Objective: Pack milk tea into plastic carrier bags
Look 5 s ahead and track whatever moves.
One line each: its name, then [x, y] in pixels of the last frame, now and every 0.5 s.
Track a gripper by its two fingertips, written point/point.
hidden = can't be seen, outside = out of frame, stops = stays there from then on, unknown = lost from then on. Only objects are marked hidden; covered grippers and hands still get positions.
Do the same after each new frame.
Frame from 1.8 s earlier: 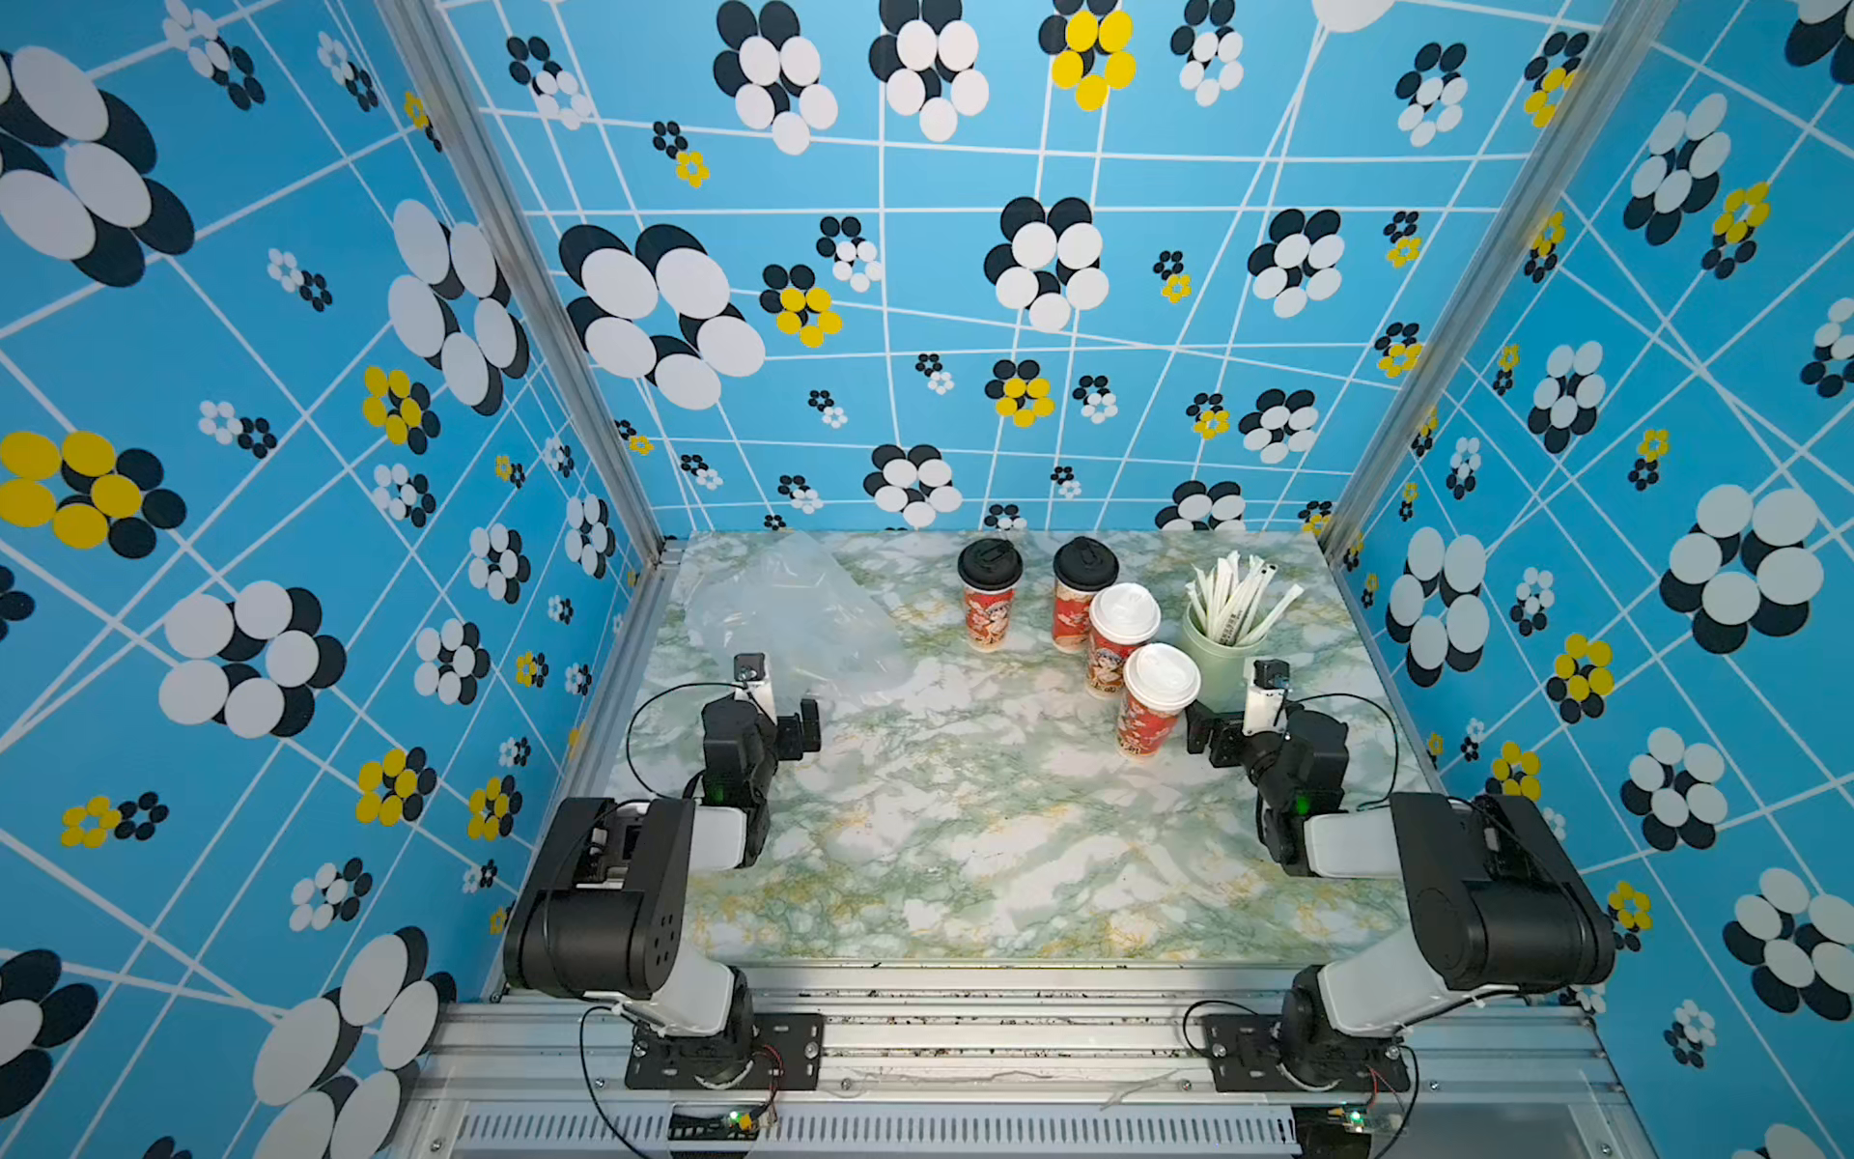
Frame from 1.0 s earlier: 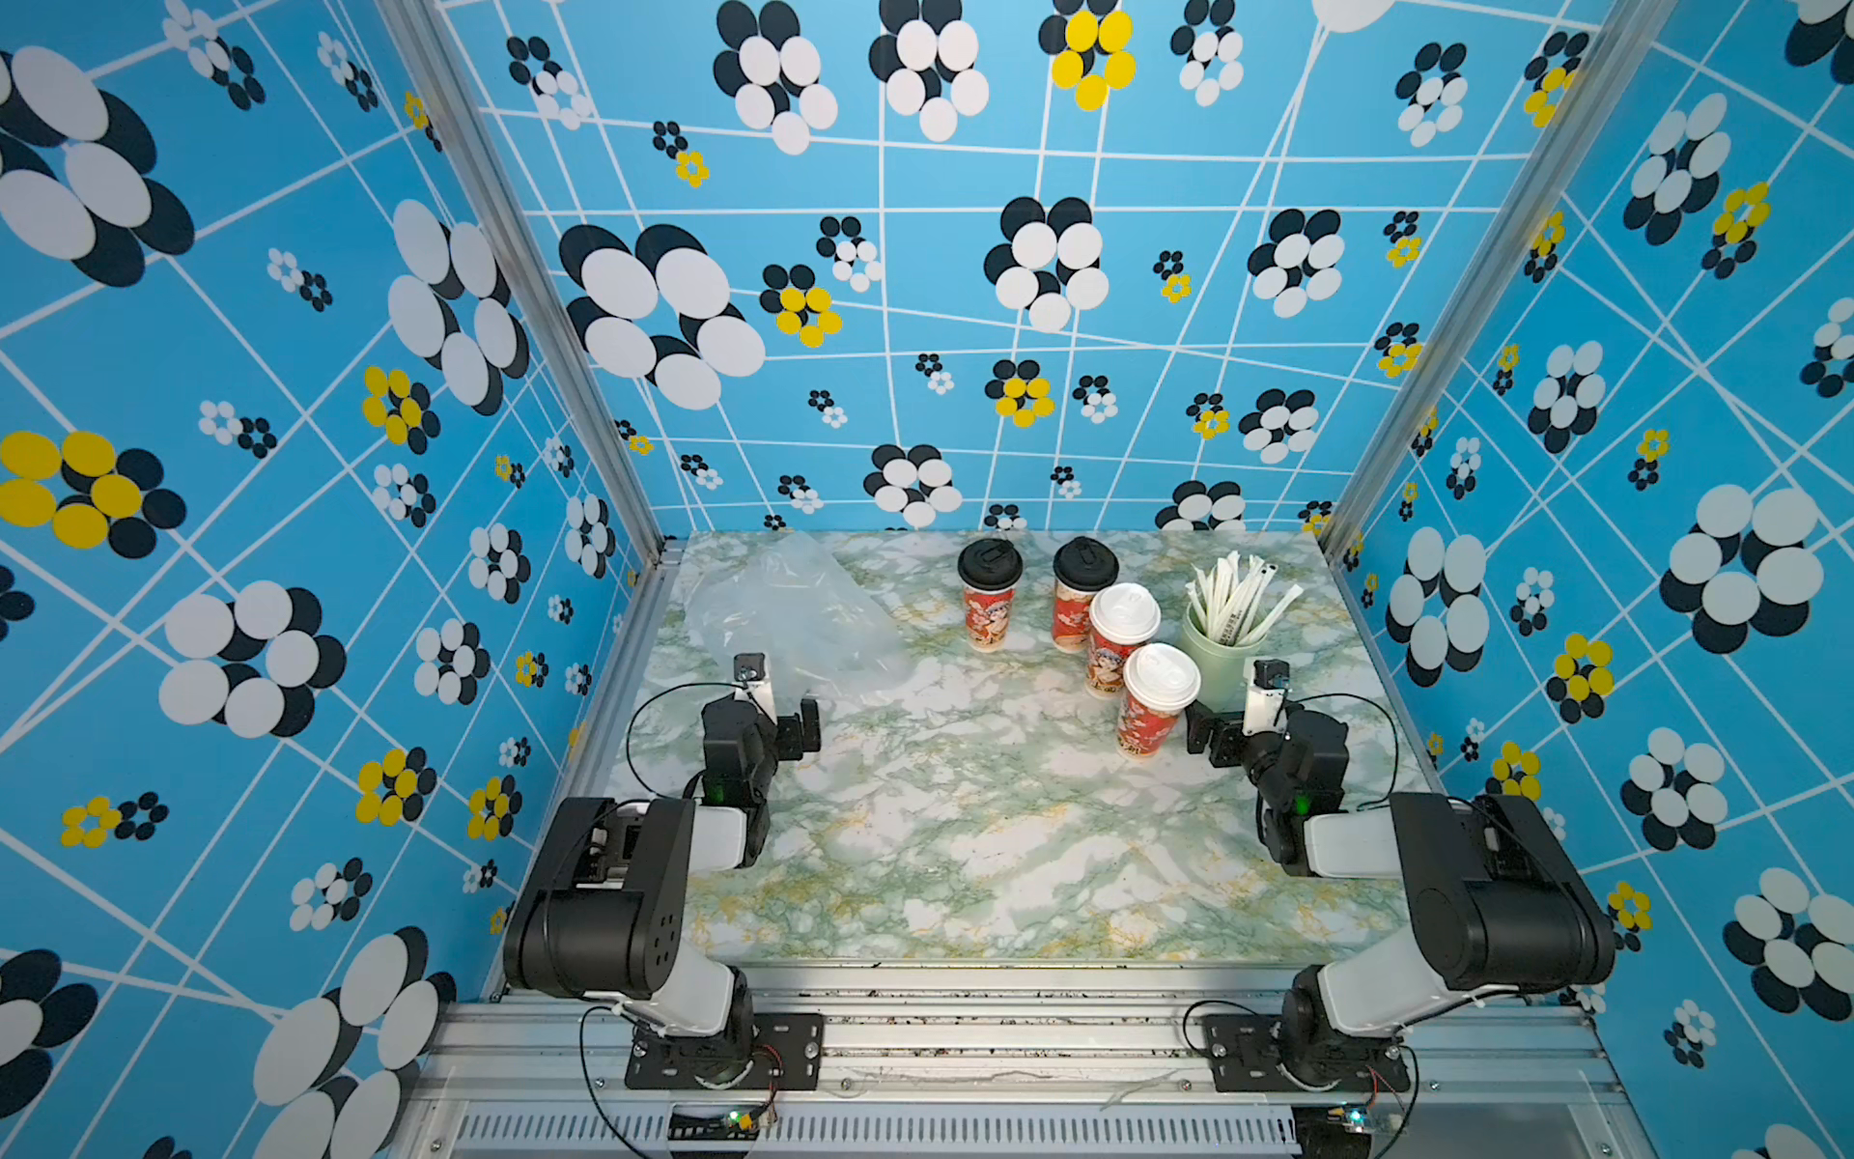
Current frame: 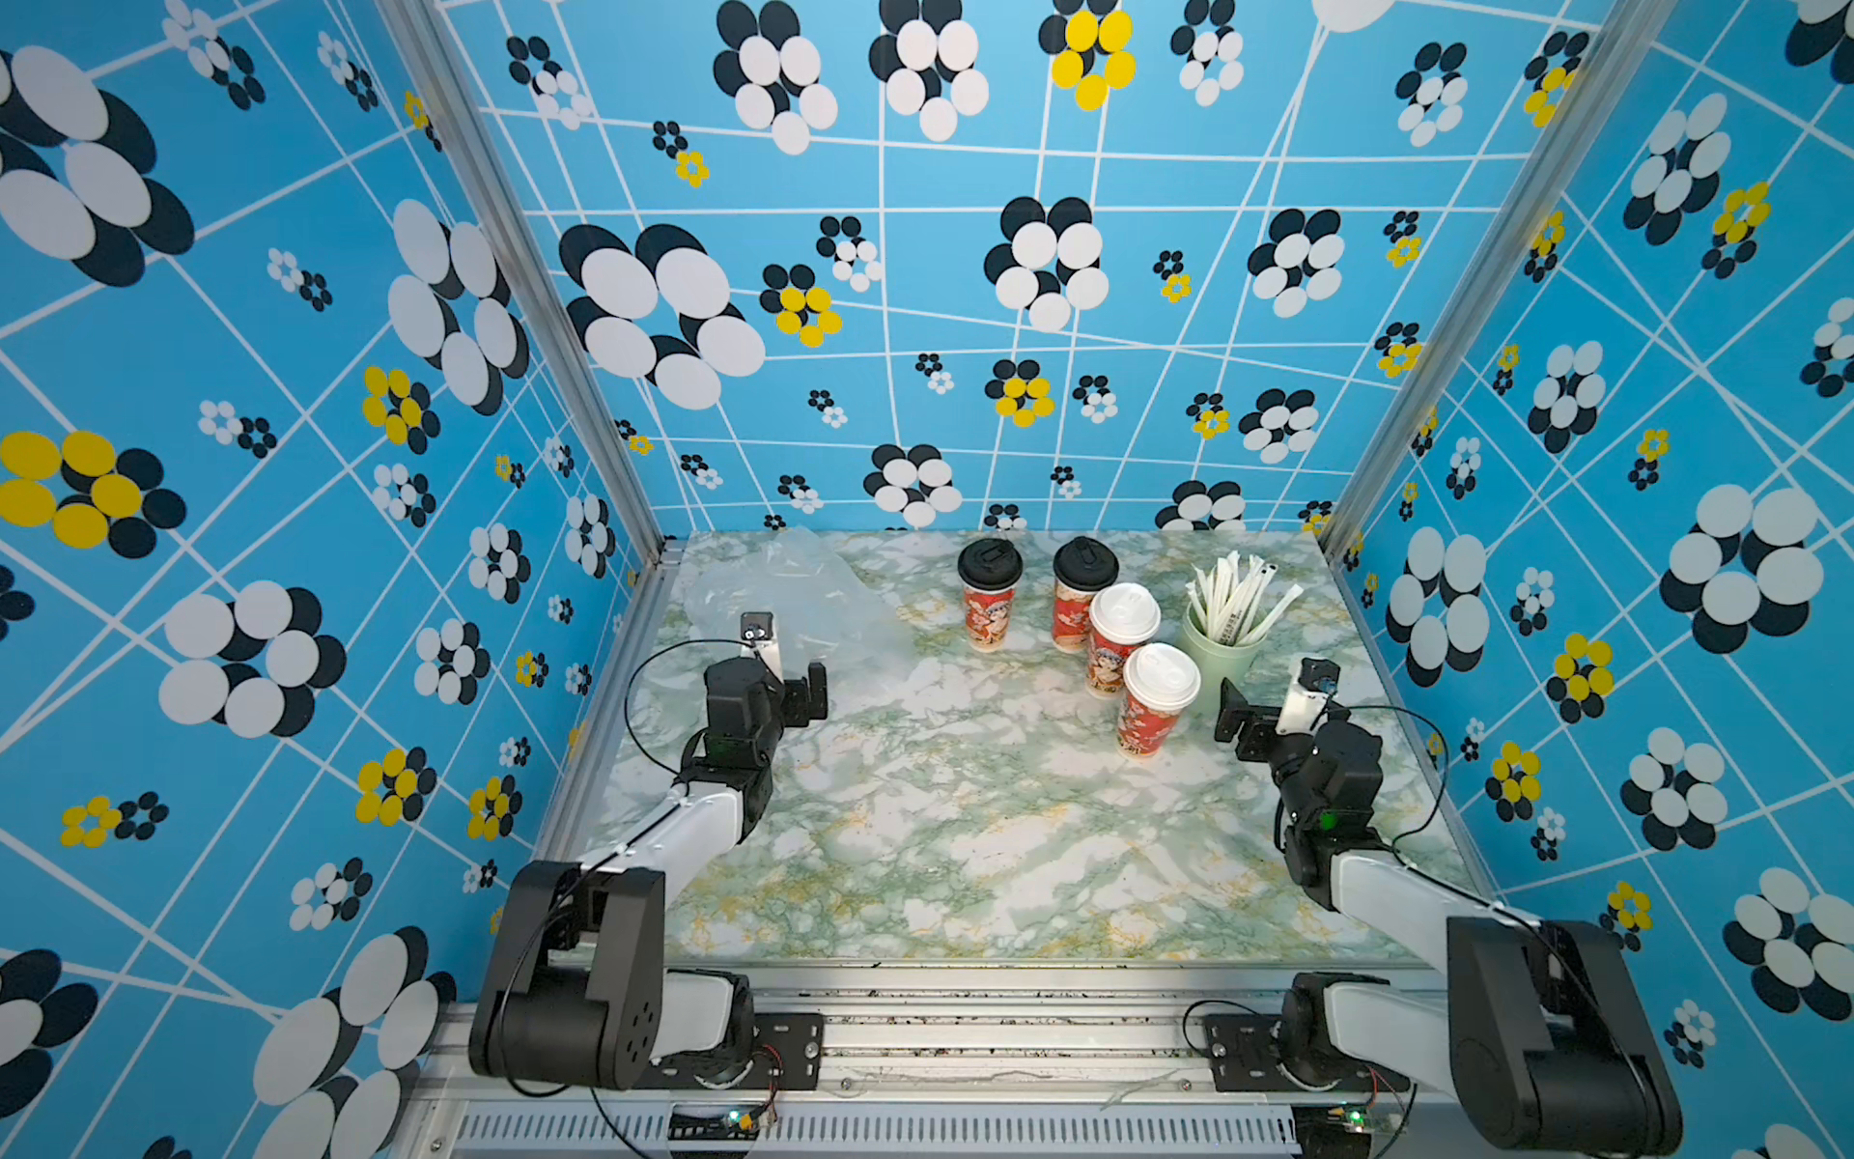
clear plastic carrier bag: [817, 629] [817, 629] [817, 629] [817, 629] [817, 629] [820, 629] [832, 645] [853, 681] [879, 705] [907, 724] [934, 743]
robot's left gripper: [743, 658]/[813, 658] [780, 676]/[851, 680] [841, 687]/[903, 725] [901, 675]/[931, 716] [884, 657]/[904, 701] [891, 636]/[902, 664] [893, 648]/[894, 651] [890, 608]/[890, 608] [921, 650]/[921, 650] [960, 692]/[960, 692] [984, 698]/[984, 698]
robot's right gripper: [1226, 683]/[1298, 688] [1237, 683]/[1306, 697] [1229, 689]/[1286, 710] [1232, 697]/[1289, 719] [1235, 694]/[1292, 717] [1238, 693]/[1294, 716] [1243, 685]/[1297, 708] [1189, 652]/[1228, 667] [1063, 676]/[1106, 690] [1045, 688]/[1101, 704] [1017, 740]/[1067, 750]

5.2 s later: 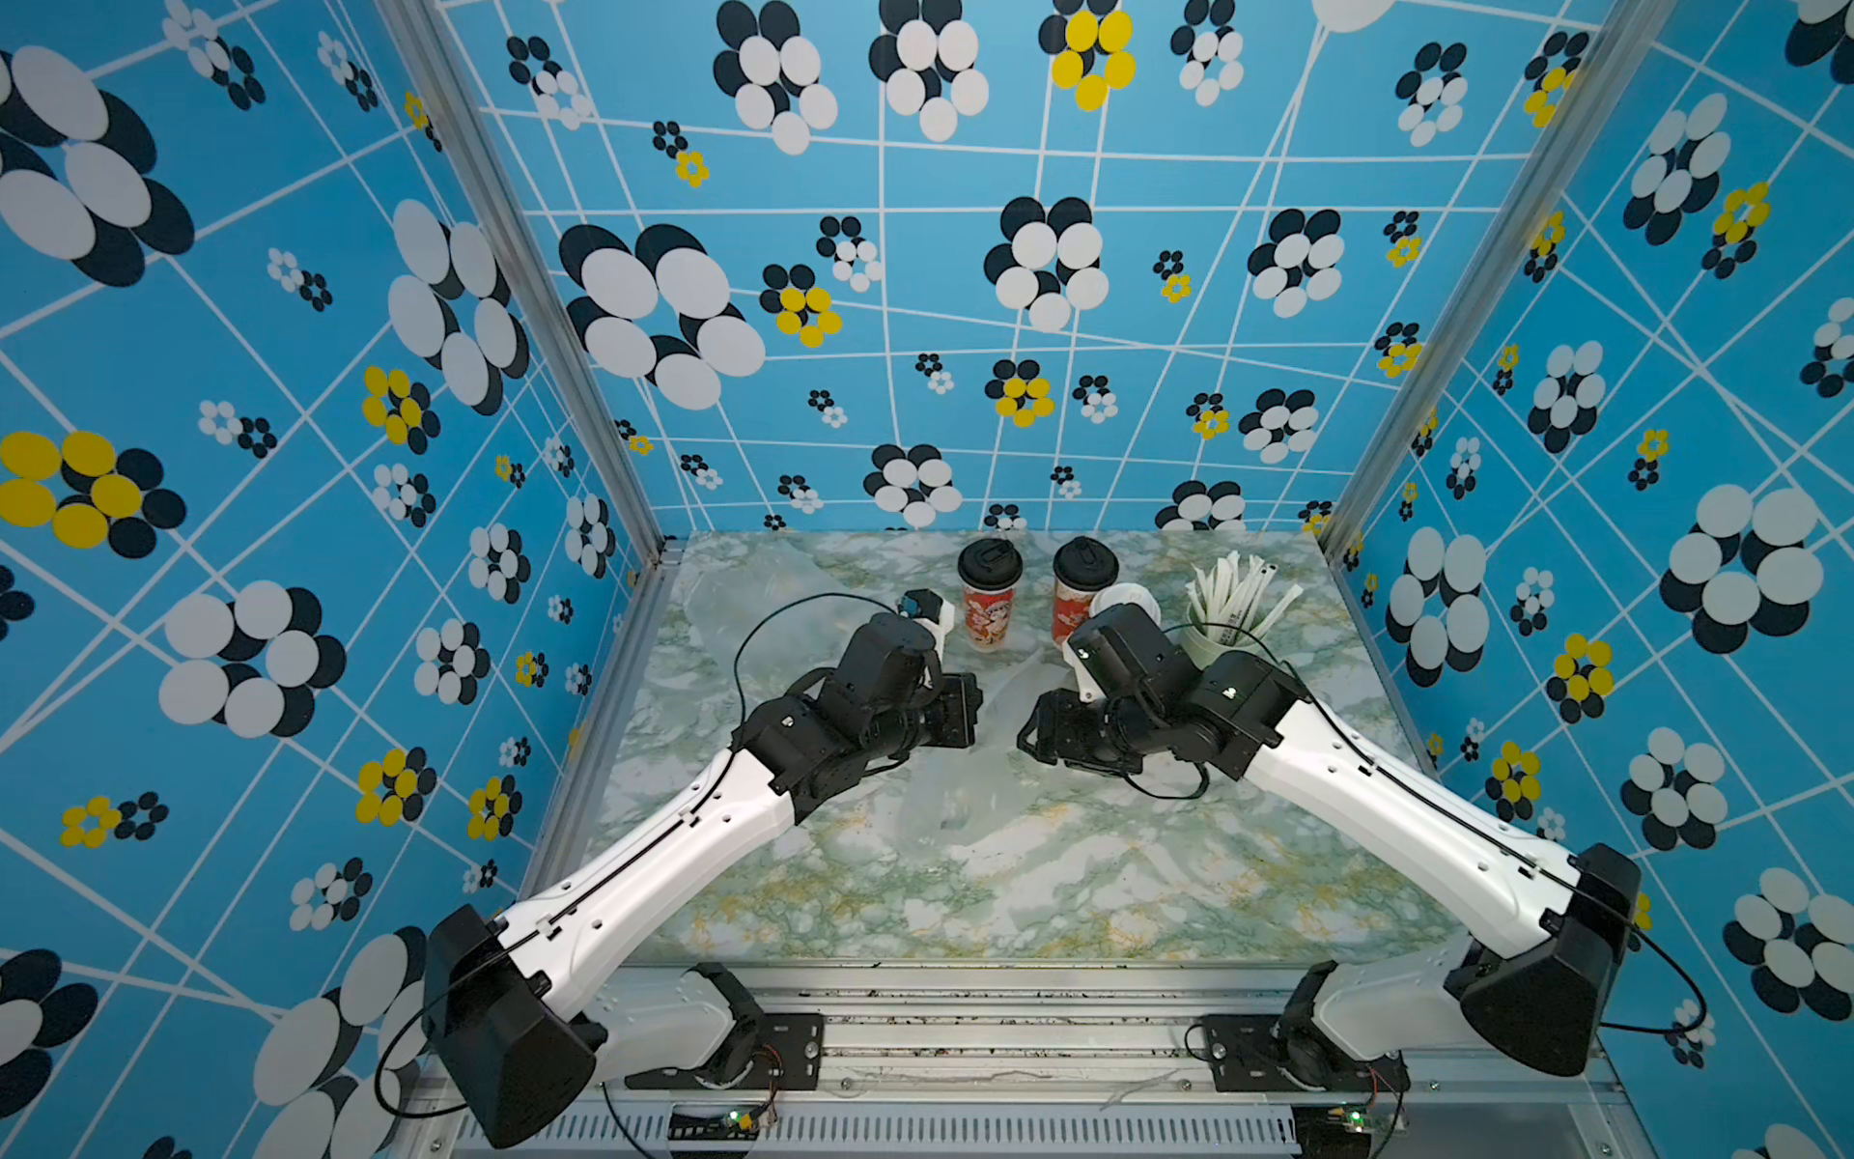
clear plastic carrier bag: [938, 748] [962, 748] [971, 752] [999, 752] [1011, 771] [1012, 772] [1013, 773] [1016, 770] [1012, 761] stops
robot's left gripper: [983, 694]/[983, 694] [970, 697]/[970, 697] [961, 697]/[961, 697] [947, 718]/[947, 718] [931, 745]/[959, 740] [950, 723]/[991, 737] [980, 728]/[984, 730] [941, 732]/[941, 732] [967, 714]/[967, 714] [973, 706]/[973, 706] [977, 701]/[977, 701]
robot's right gripper: [1020, 743]/[1060, 751] [1033, 773]/[1063, 779] [1037, 775]/[1038, 775] [1074, 727]/[1075, 727] [1073, 755]/[1074, 755] [1057, 755]/[1058, 755] [1065, 748]/[1066, 748] [1094, 743]/[1095, 743] [1071, 727]/[1100, 727] [1128, 669]/[1176, 670] [1150, 649]/[1218, 651]

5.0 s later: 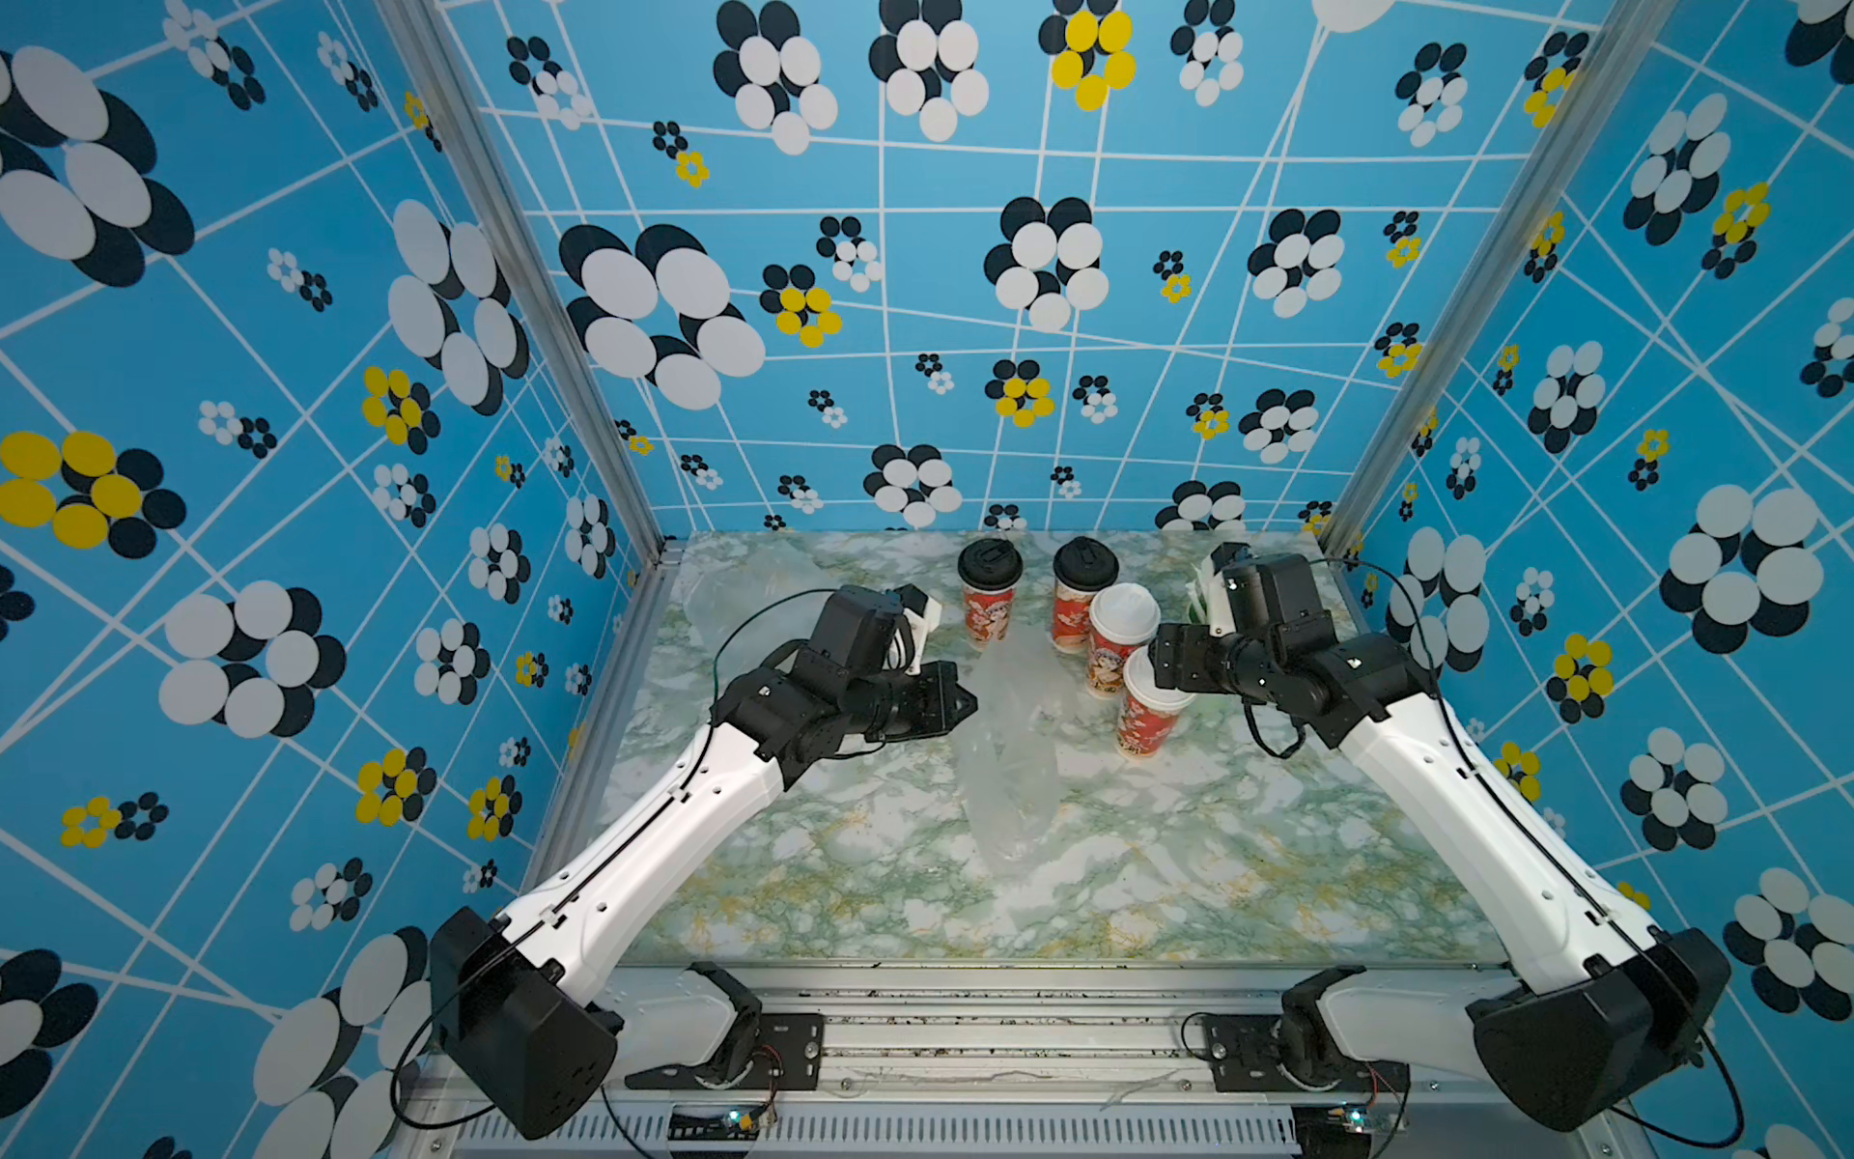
red cup with white lid: [1153, 698] [1153, 698] [1153, 698] [1153, 698] [1155, 698] [1160, 700] [1162, 701] [1162, 701] [1164, 698] [1159, 658] [1139, 640]
robot's right gripper: [1152, 650]/[1220, 653] [1135, 661]/[1200, 660] [1133, 668]/[1194, 664] [1133, 671]/[1194, 663] [1135, 674]/[1202, 665] [1143, 676]/[1206, 665] [1143, 679]/[1201, 669] [1143, 679]/[1196, 672] [1152, 670]/[1203, 665] [1151, 619]/[1209, 614] [1132, 598]/[1193, 594]

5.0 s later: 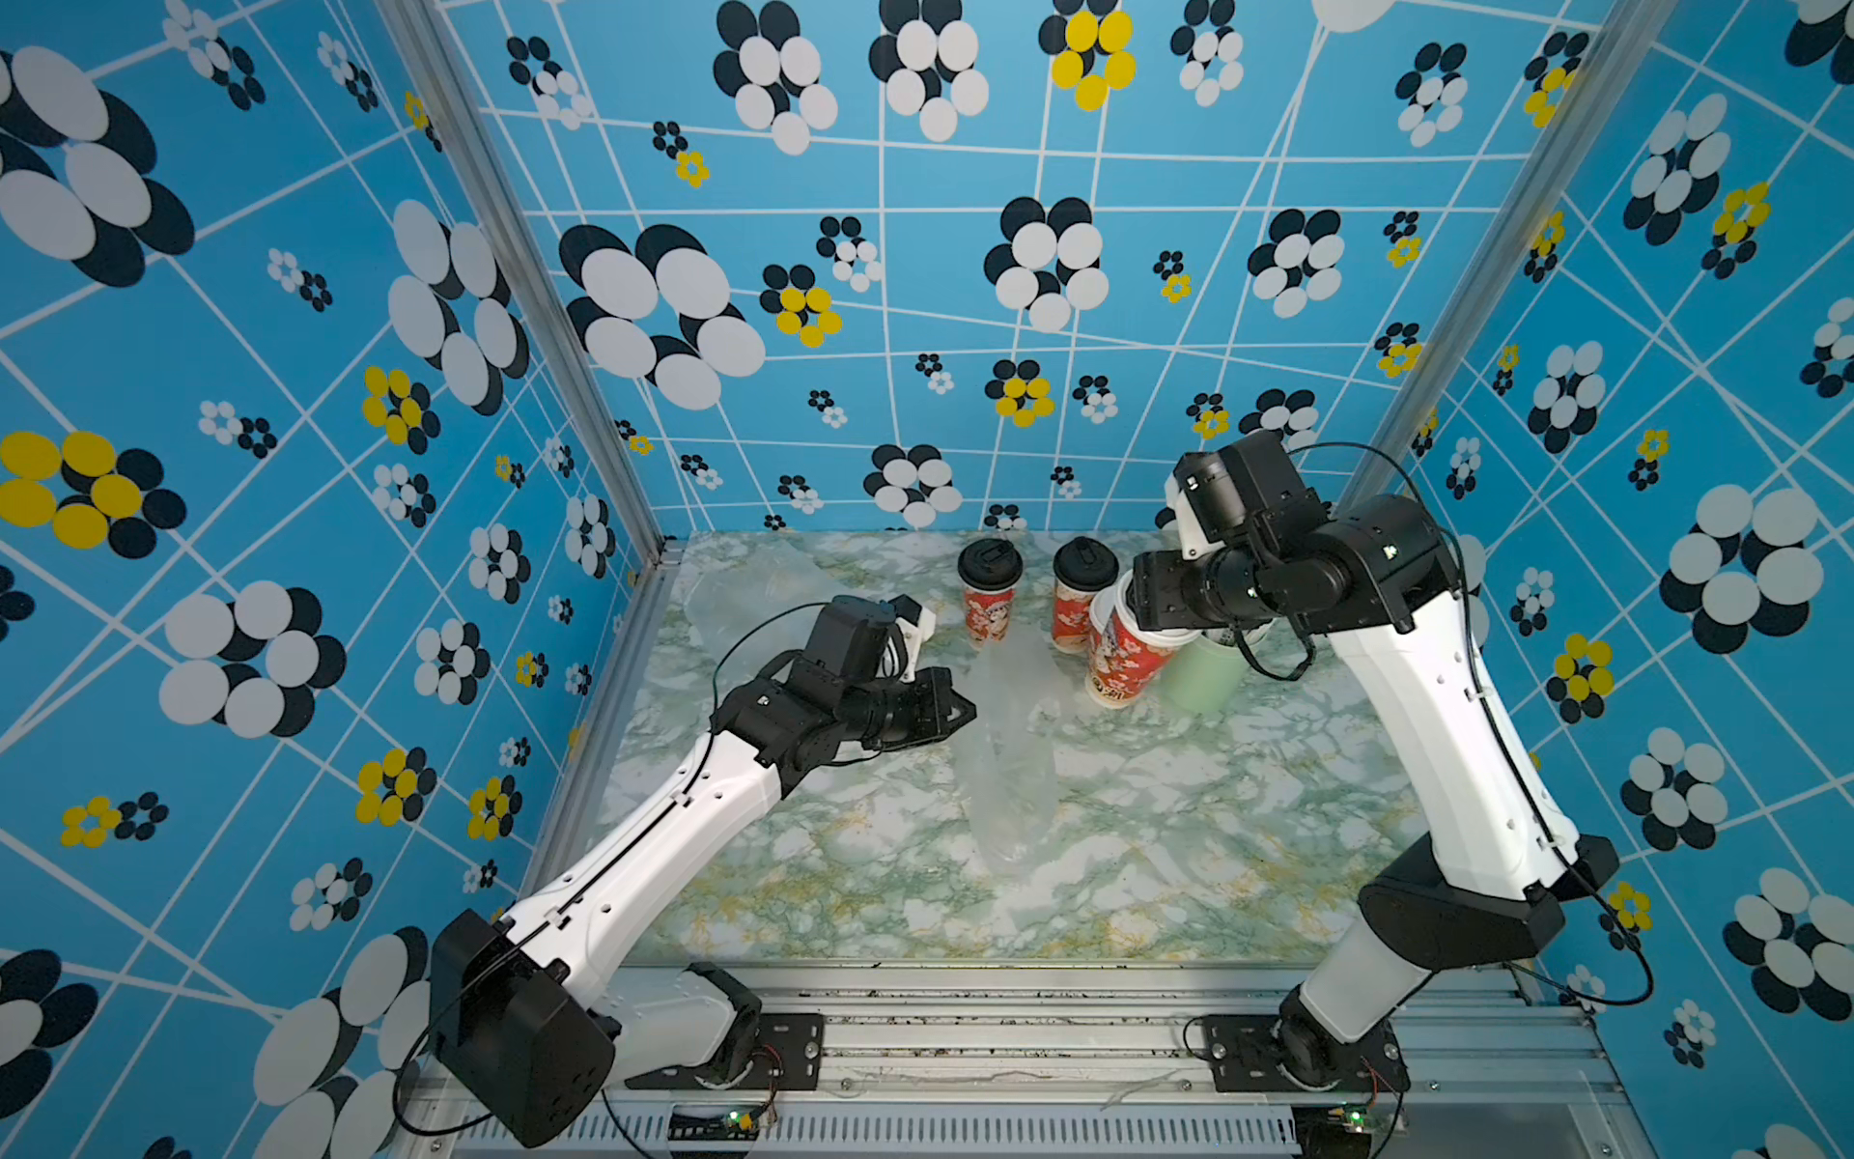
red cup with white lid: [1139, 640] [1115, 617] [1107, 614] [1075, 632] [1037, 637] [1008, 643] [988, 649] [979, 687] [1016, 678] stops
robot's right gripper: [1132, 598]/[1193, 594] [1120, 568]/[1182, 568] [1128, 576]/[1191, 575] [1099, 595]/[1160, 590] [1034, 599]/[1093, 593] [999, 603]/[1055, 596] [971, 613]/[1025, 605] [950, 658]/[1000, 648] [989, 648]/[1041, 638] [1012, 651]/[1065, 643] [1013, 645]/[1067, 638]

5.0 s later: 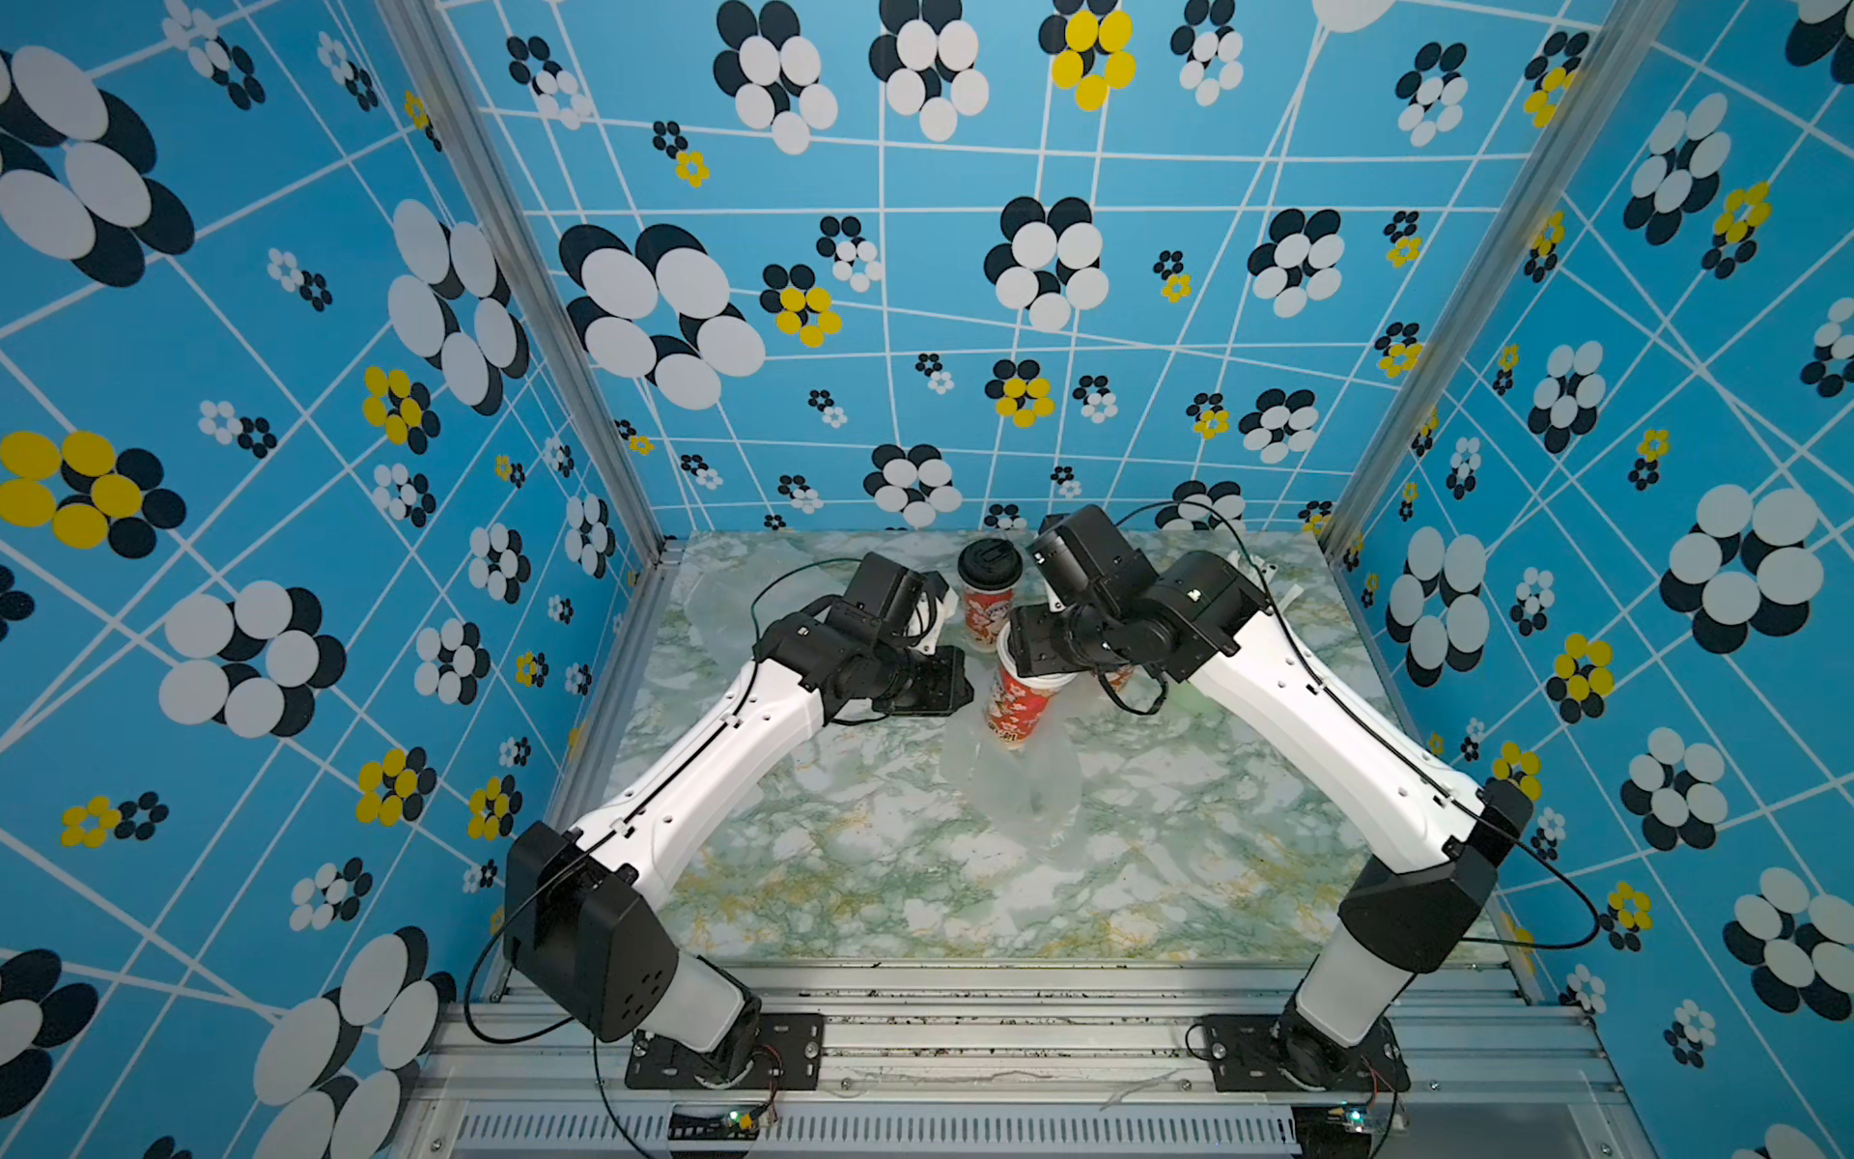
clear plastic carrier bag: [1017, 753] [1017, 753] [1014, 753] [1023, 750] [1069, 736] [1061, 753] [1069, 757] stops
red cup with white lid: [1025, 681] [1017, 661] [1011, 675] [1031, 675] [1089, 666] [1066, 683] [1064, 685] [1061, 686] [1059, 696] [1050, 712] [1044, 720]
robot's left gripper: [969, 692]/[975, 692] [980, 683]/[980, 683] [982, 688]/[982, 688] [993, 683]/[993, 683] [994, 686]/[994, 686] [1003, 706]/[1003, 706] [1020, 698]/[1020, 698] [1028, 687]/[1028, 687] [1035, 667]/[1035, 667] [1021, 671]/[1021, 671] [1009, 668]/[1009, 668]
robot's right gripper: [1013, 645]/[1067, 638] [1004, 630]/[1057, 625] [990, 659]/[1040, 657] [1015, 648]/[1067, 647] [1075, 639]/[1133, 635] [1042, 653]/[1097, 648] [1044, 659]/[1099, 653] [1036, 668]/[1089, 662] [1040, 670]/[1092, 664] [1034, 689]/[1084, 683] [1020, 691]/[1079, 687]

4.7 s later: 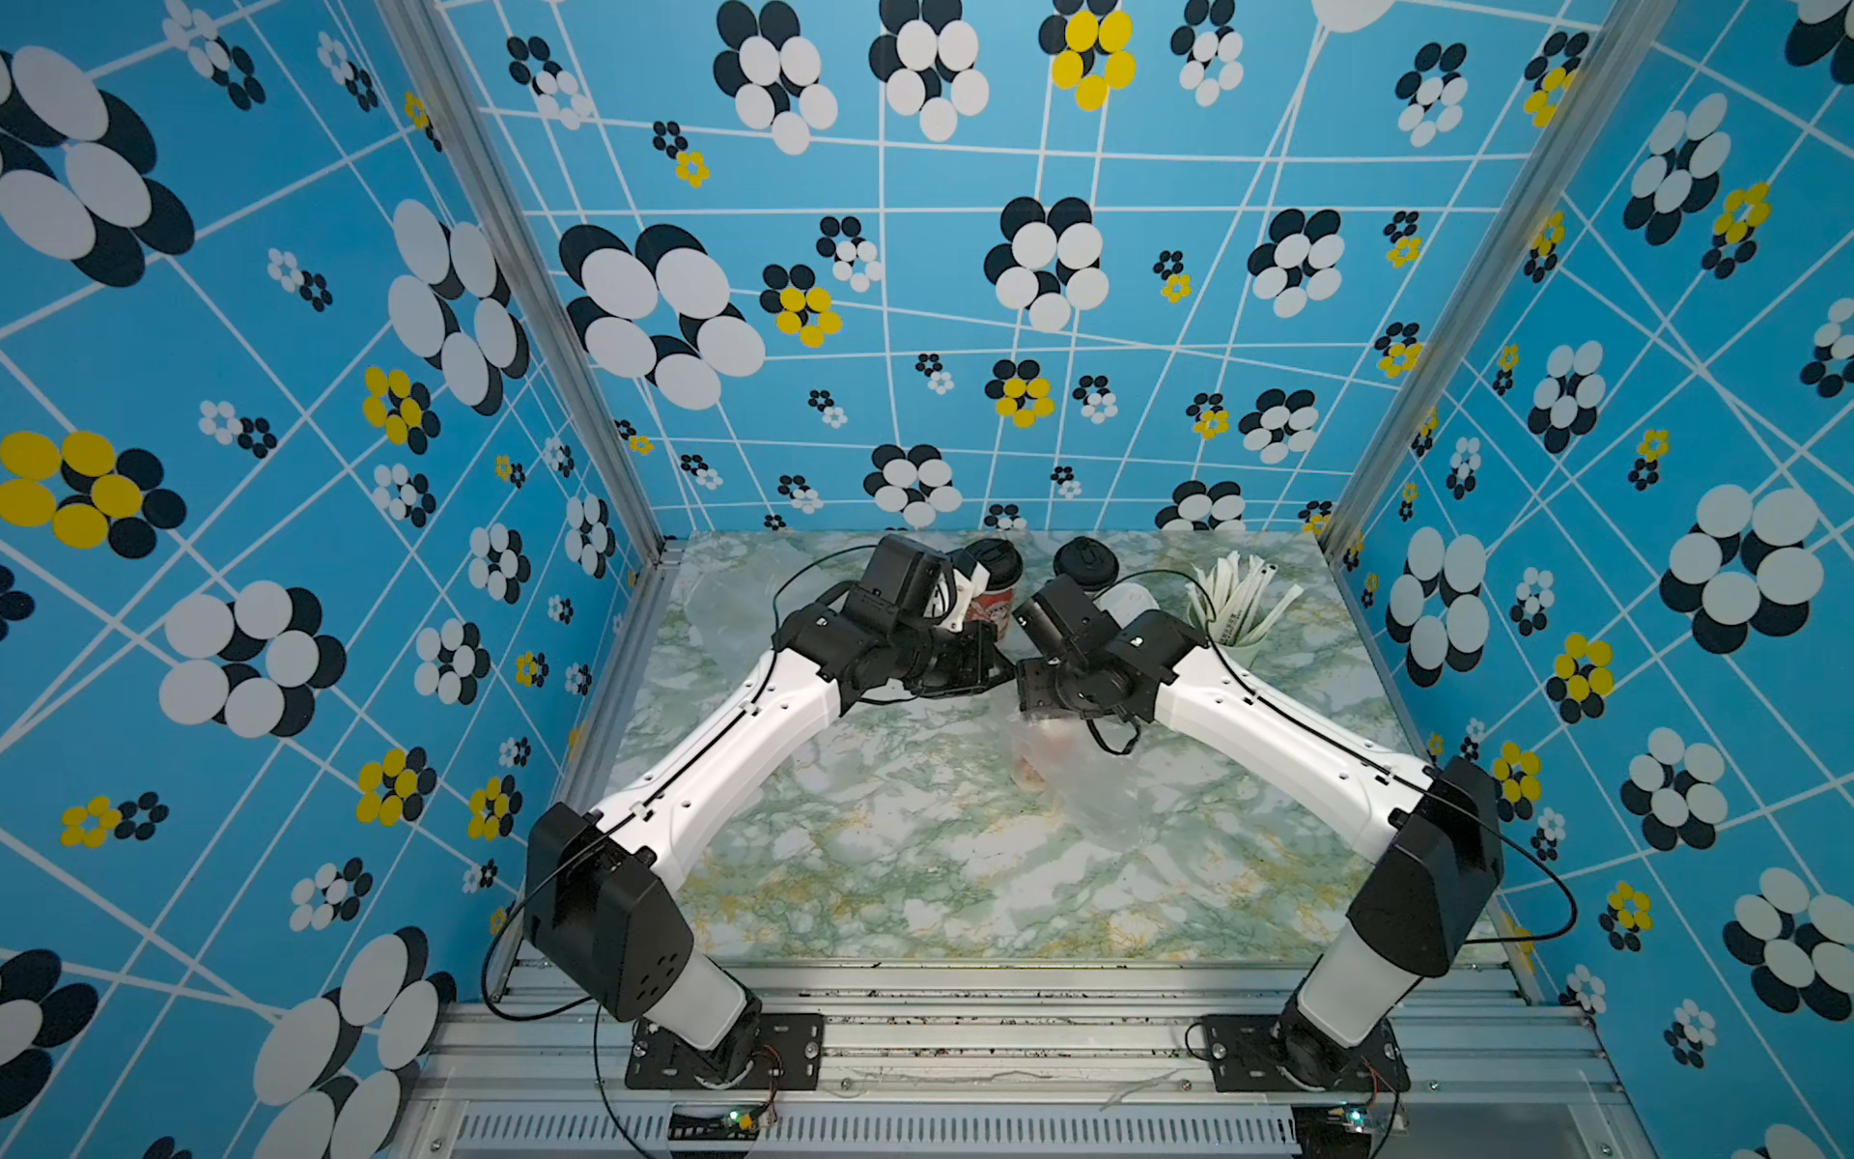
clear plastic carrier bag: [1078, 756] [1073, 761] [1069, 765] [1069, 765] [1071, 763] [1079, 761] [1075, 771] [1066, 782] [1063, 782] [1057, 771] [1038, 781]
robot's left gripper: [1014, 668]/[1014, 668] [1009, 675]/[1009, 675] [1008, 683]/[1013, 682] [1008, 683]/[1013, 682] [1011, 683]/[1011, 683] [999, 686]/[1027, 682] [1011, 738]/[1059, 733] [1052, 798]/[1070, 797] [1059, 796]/[1059, 796] [1029, 773]/[1029, 773] [969, 766]/[969, 766]
robot's right gripper: [1027, 694]/[1077, 689] [1014, 680]/[1082, 676] [1085, 635]/[1140, 638] [1069, 671]/[1099, 672] [1067, 642]/[1068, 642] [1066, 638]/[1101, 641] [1099, 737]/[1140, 735] [1096, 782]/[1137, 772] [1051, 751]/[1107, 729] [1078, 739]/[1098, 731] [1085, 740]/[1086, 740]

